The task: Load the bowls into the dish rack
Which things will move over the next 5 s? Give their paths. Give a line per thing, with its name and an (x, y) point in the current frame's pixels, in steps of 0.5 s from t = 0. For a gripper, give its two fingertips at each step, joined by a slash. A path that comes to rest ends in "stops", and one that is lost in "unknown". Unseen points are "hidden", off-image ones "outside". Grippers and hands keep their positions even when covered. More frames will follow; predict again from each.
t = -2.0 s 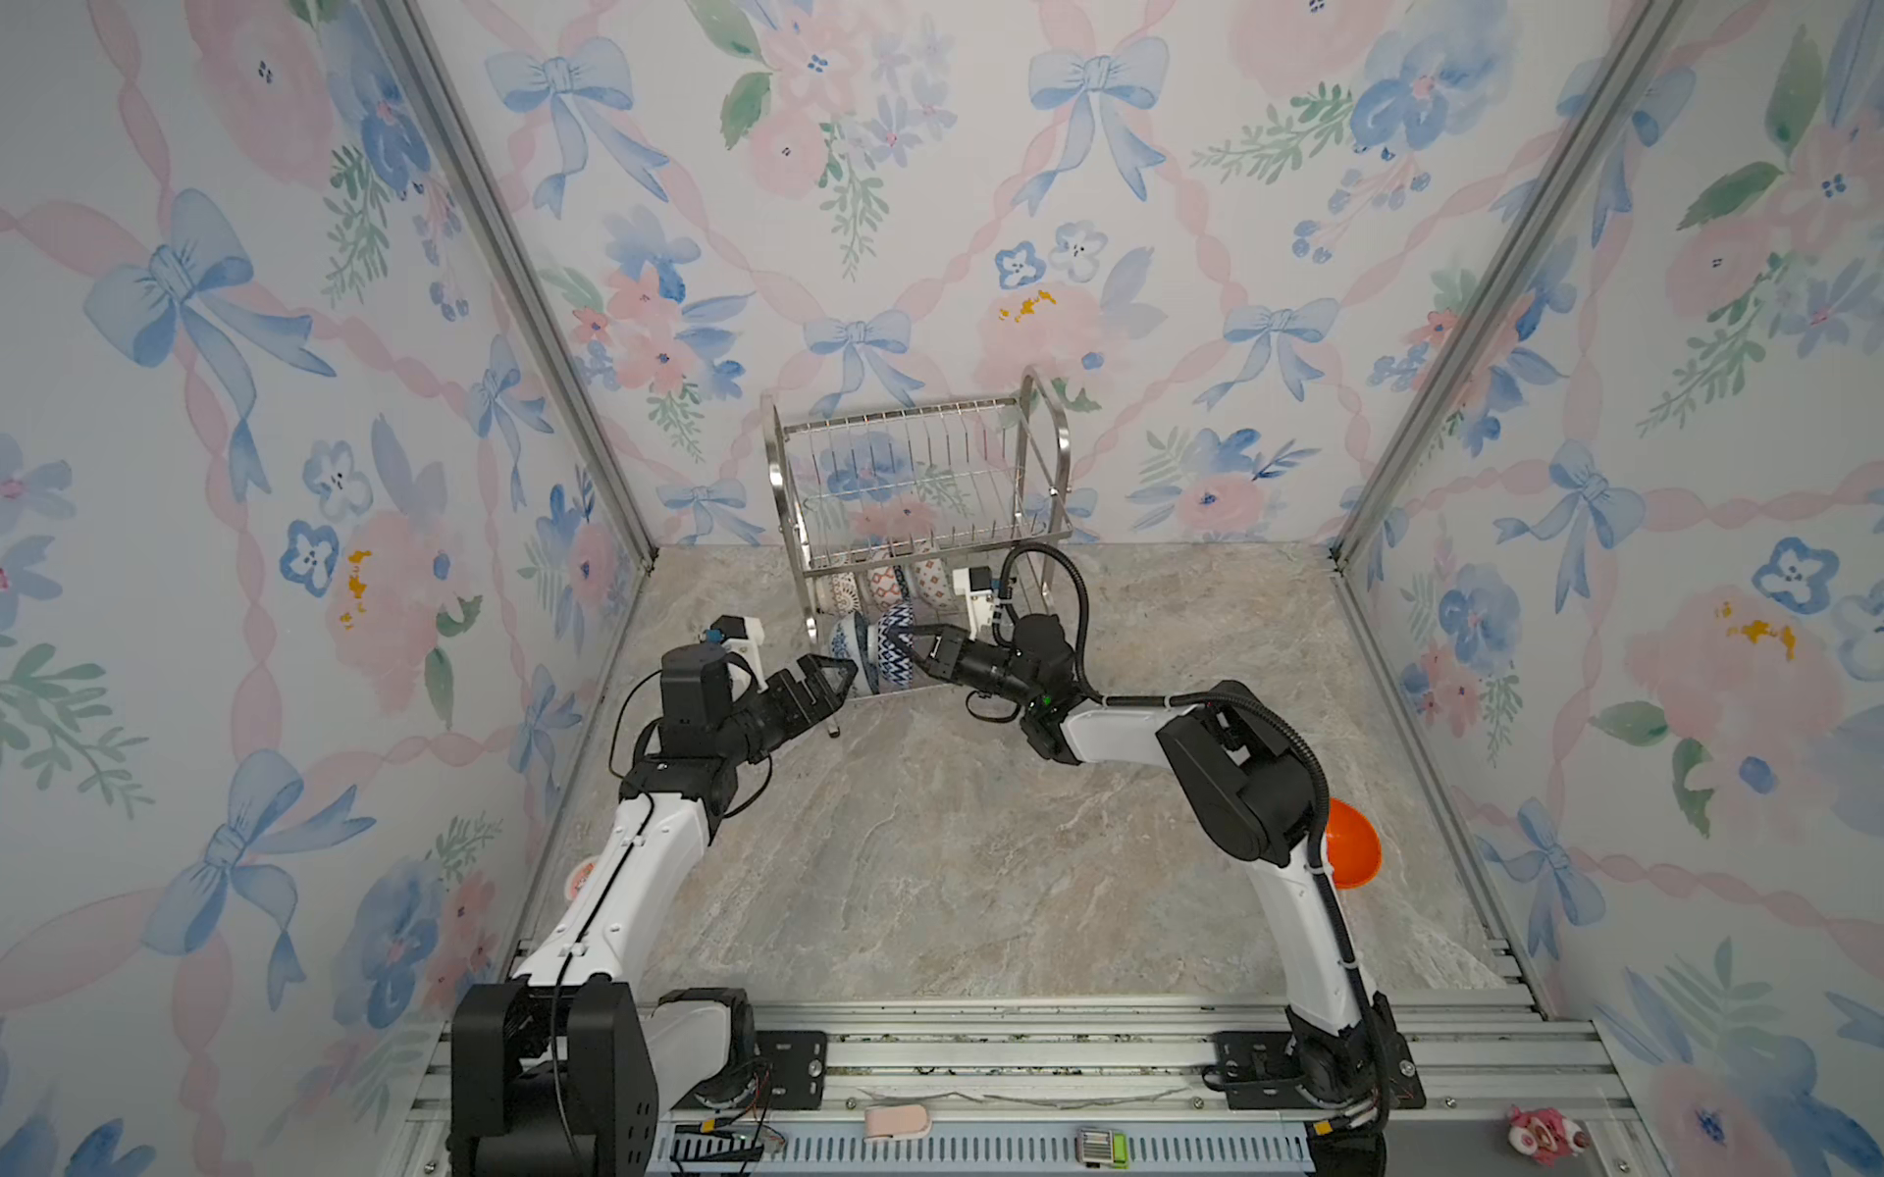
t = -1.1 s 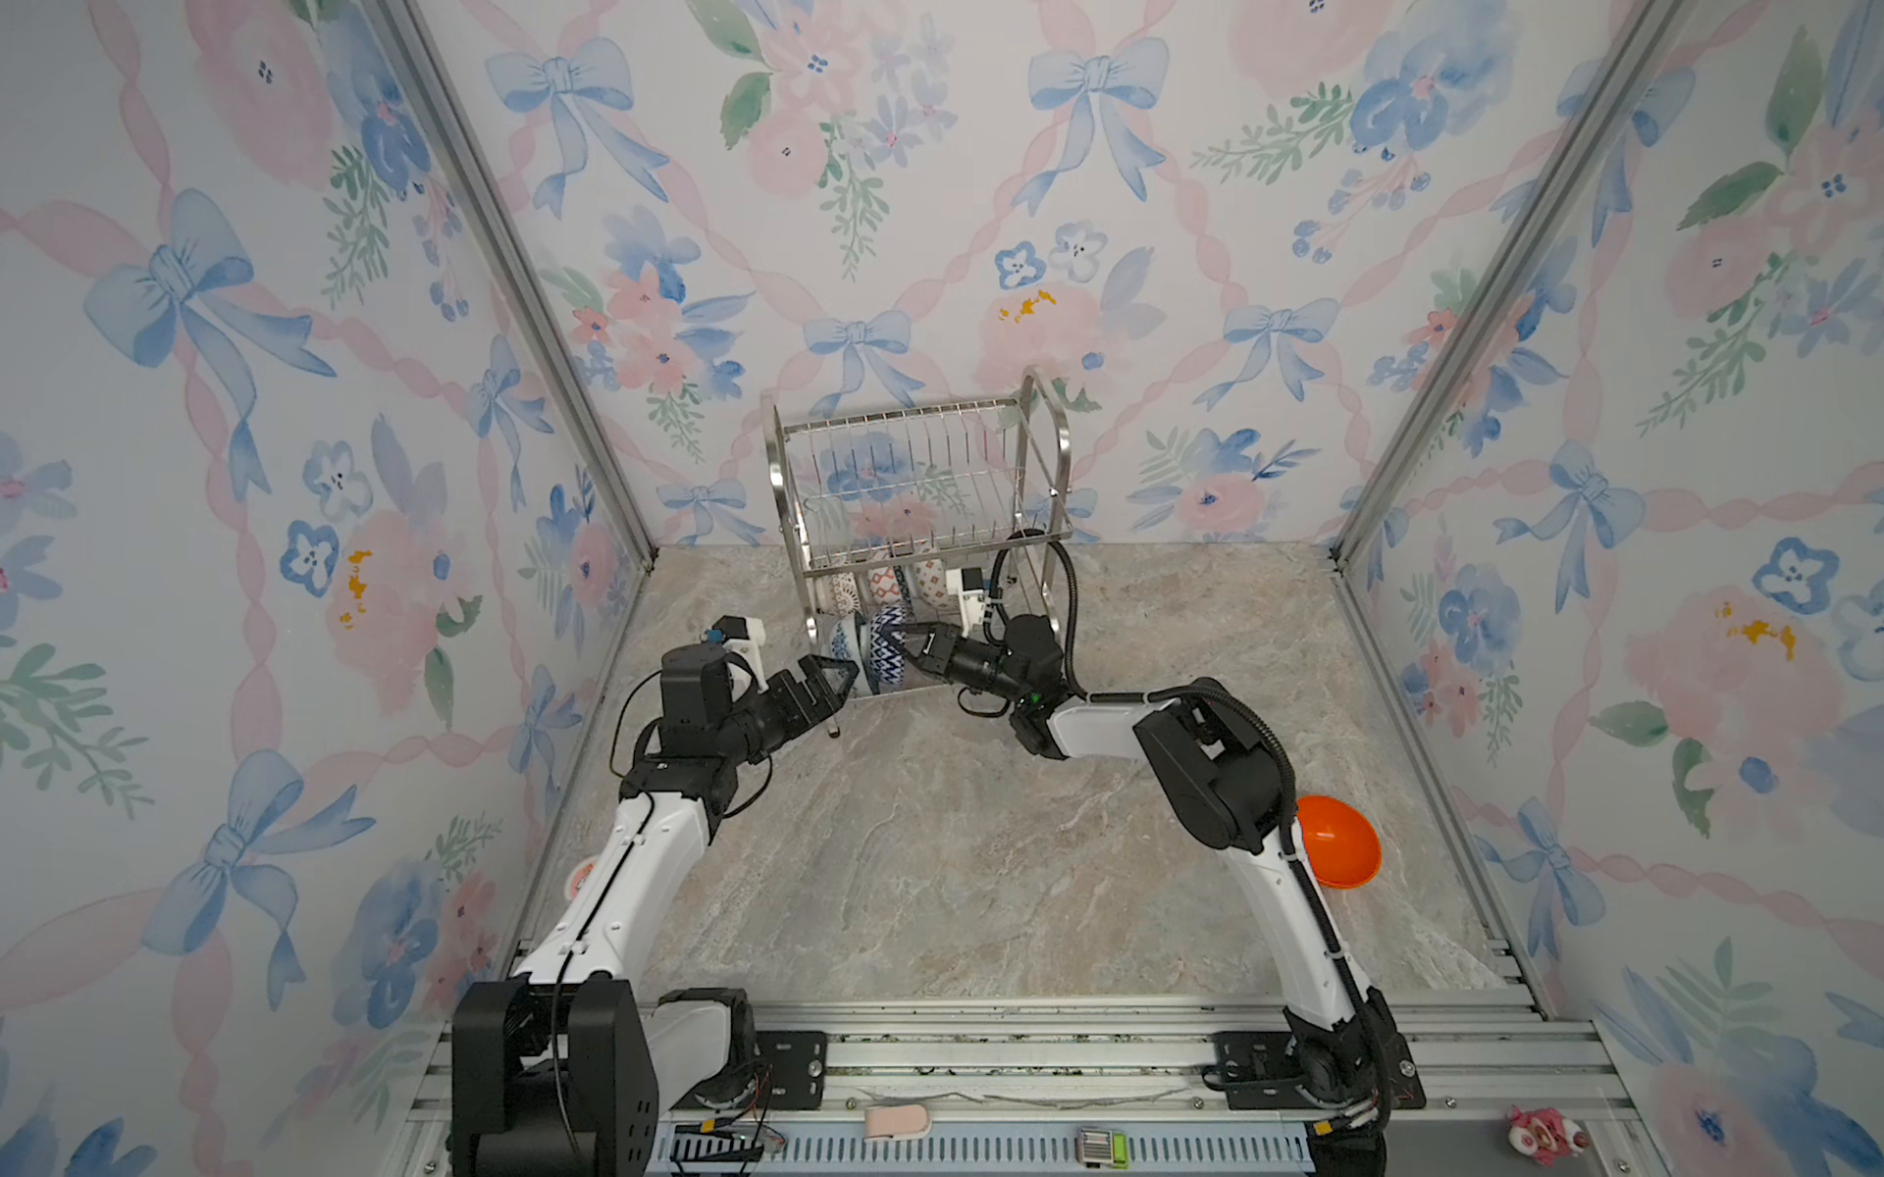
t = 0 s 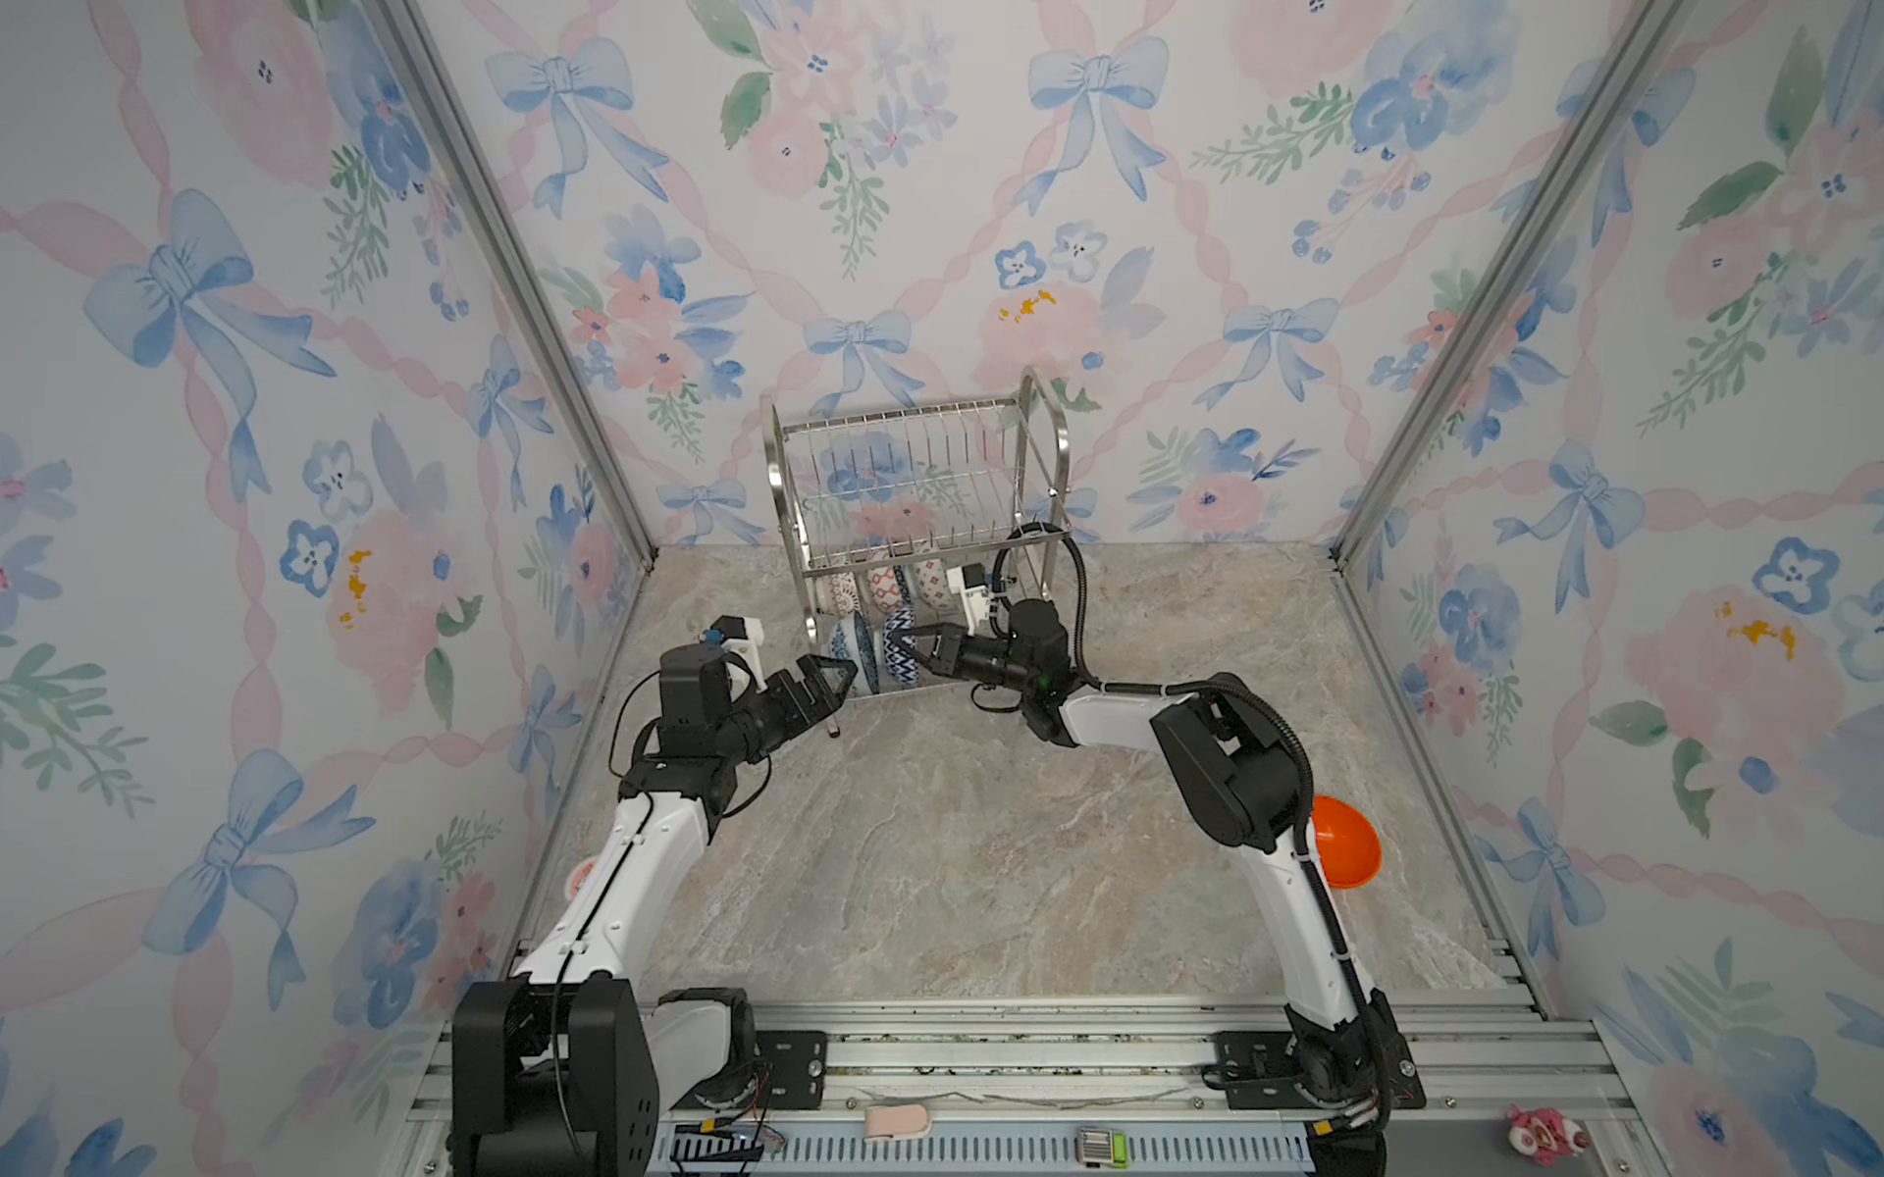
orange bowl: (1331, 842) (1331, 842) (1331, 842) (1331, 842) (1331, 842) (1331, 842) (1331, 842) (1331, 842) hidden hidden (1278, 840)
robot's left gripper: (809, 695)/(852, 666) (810, 695)/(852, 667) (810, 695)/(852, 667) (810, 695)/(853, 667) (810, 701)/(853, 672) (828, 695)/(874, 673) (919, 700)/(975, 696) (999, 699)/(1055, 705) (1050, 726)/(1107, 738) stops
robot's right gripper: (891, 638)/(892, 639) (888, 643)/(891, 644) (888, 646)/(895, 647) (896, 647)/(906, 649) (911, 644)/(926, 646) (948, 649)/(972, 645) (1039, 690)/(1094, 684) (1194, 748)/(1270, 766) (1251, 817)/(1323, 851) (1232, 819)/(1268, 838) (1227, 815)/(1255, 829)

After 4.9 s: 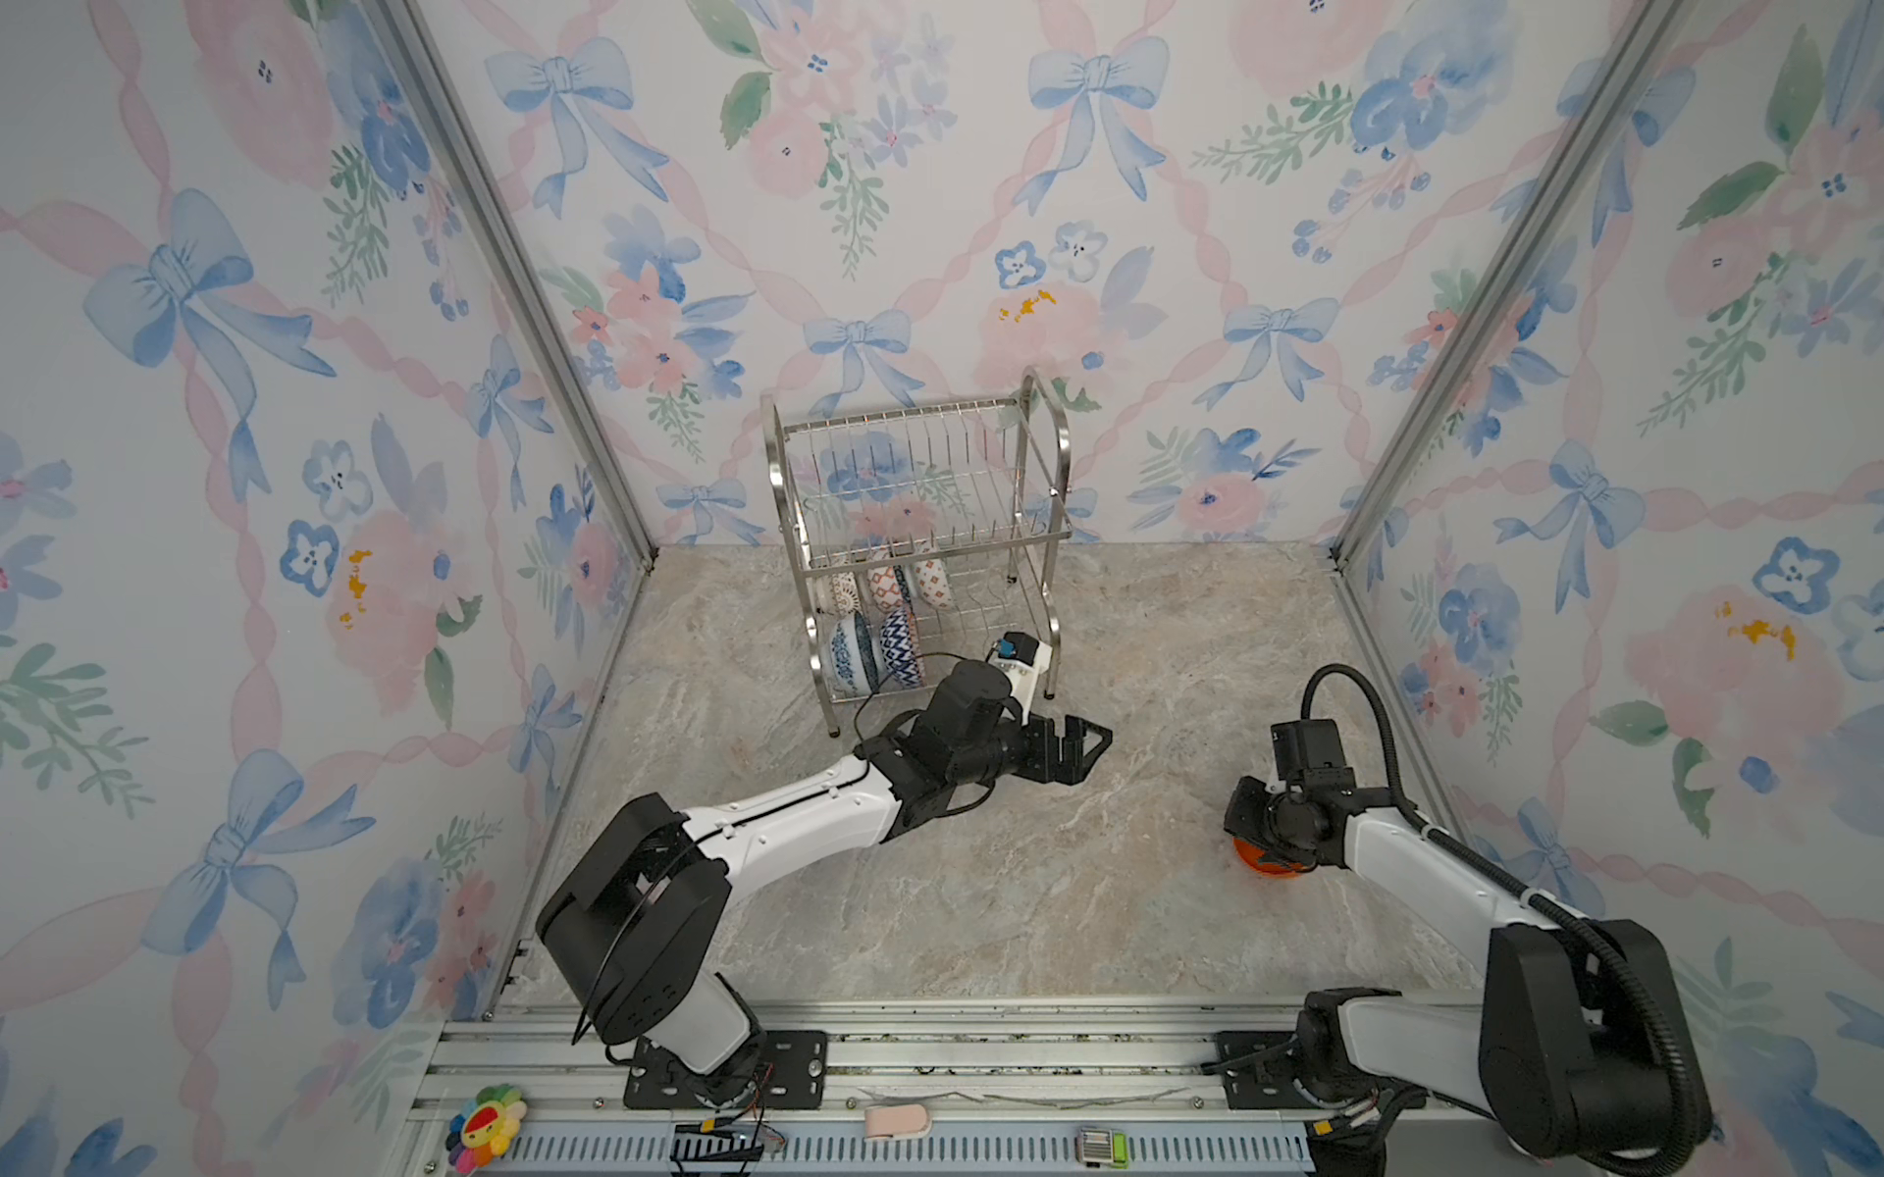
orange bowl: (1278, 839) (1281, 844) (1313, 840) (1317, 836) (1305, 825) (1277, 804) (1153, 716) (1029, 665) (975, 643) (949, 639) (937, 638)
robot's left gripper: (1049, 724)/(1107, 737) (1047, 725)/(1104, 737) (1047, 722)/(1104, 735) (1042, 718)/(1099, 730) (1029, 716)/(1086, 726) (1020, 706)/(1077, 715) (920, 678)/(975, 671) (859, 714)/(906, 693) stops
robot's right gripper: (1227, 816)/(1255, 829) (1229, 800)/(1260, 813) (1257, 799)/(1291, 810) (1262, 809)/(1292, 818) (1245, 810)/(1263, 813) (1238, 800)/(1242, 800) (1114, 707)/(1118, 707) (1001, 664)/(1003, 664) (954, 647)/(957, 647) (935, 641)/(936, 640) (932, 636)/(934, 636)

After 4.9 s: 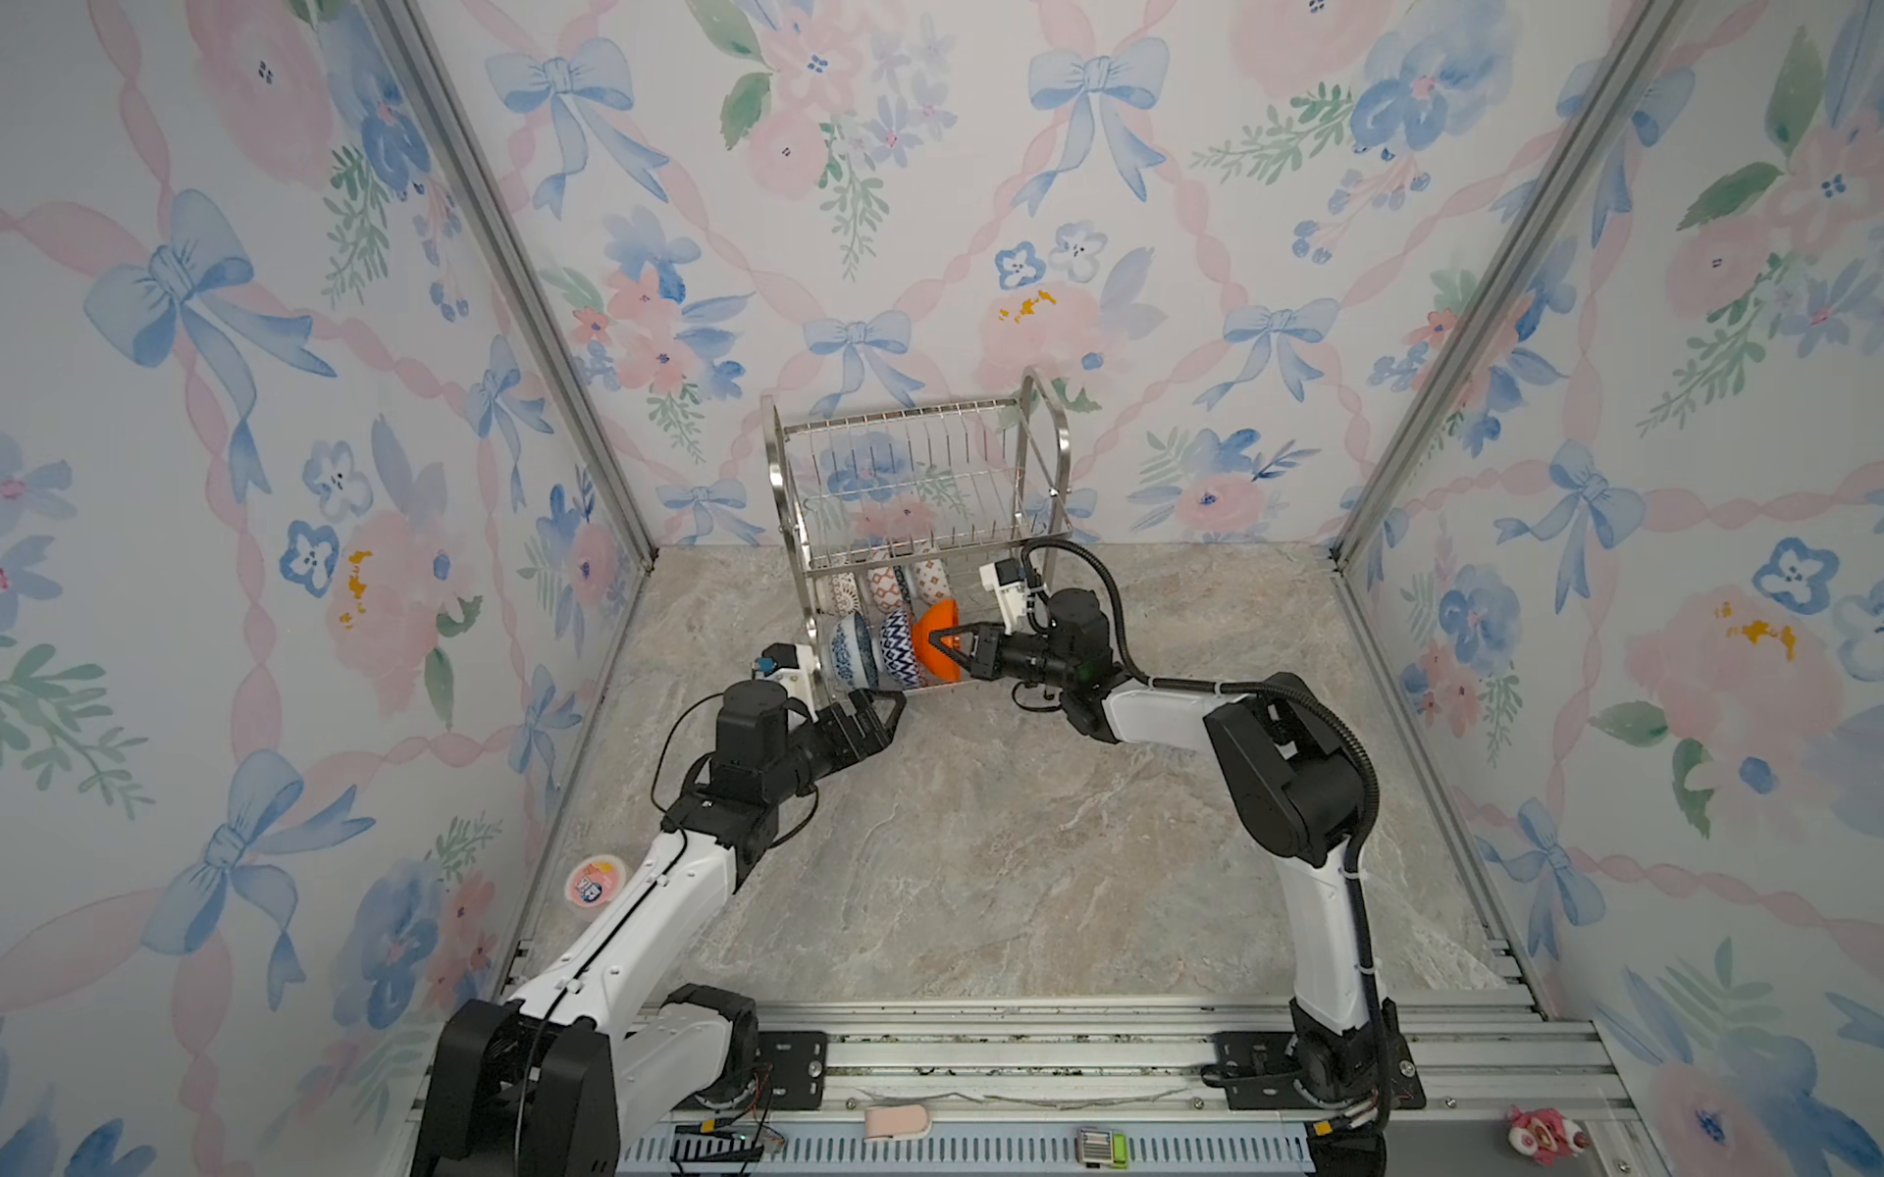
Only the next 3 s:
robot's left gripper: (854, 719)/(901, 697) (850, 722)/(898, 700) (849, 722)/(897, 700) (826, 716)/(879, 692) (731, 710)/(800, 685) (708, 733)/(781, 719) (716, 725)/(787, 717)
robot's right gripper: (932, 636)/(933, 636) (936, 631)/(937, 631) (937, 641)/(947, 640) (940, 636)/(963, 628) (986, 667)/(1019, 652) (1175, 660)/(1242, 666) (1213, 737)/(1287, 737)

